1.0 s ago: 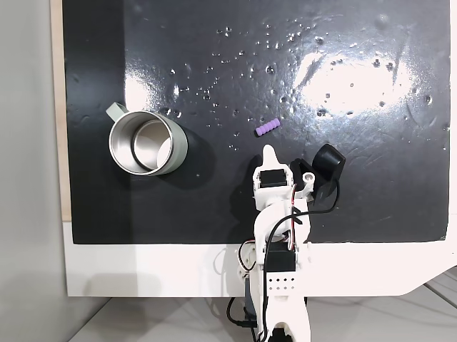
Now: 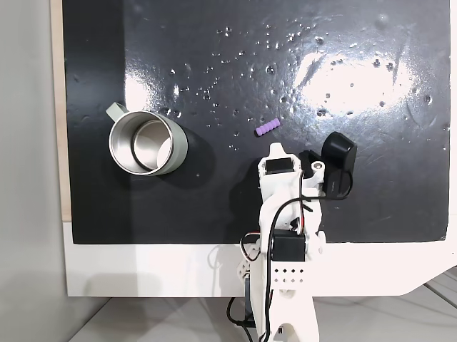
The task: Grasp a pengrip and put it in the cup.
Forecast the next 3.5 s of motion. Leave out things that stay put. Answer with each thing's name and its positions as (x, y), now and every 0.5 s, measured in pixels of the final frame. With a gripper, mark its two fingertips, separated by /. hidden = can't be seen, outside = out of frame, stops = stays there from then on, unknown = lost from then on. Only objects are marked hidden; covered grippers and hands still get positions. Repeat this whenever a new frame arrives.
gripper: (274, 143)/(274, 143) (276, 124)/(300, 120) (271, 130)/(296, 125) (267, 128)/(268, 128) (238, 120)/(239, 120) (164, 121)/(165, 120) (138, 138)/(139, 137) (139, 139)/(162, 113)

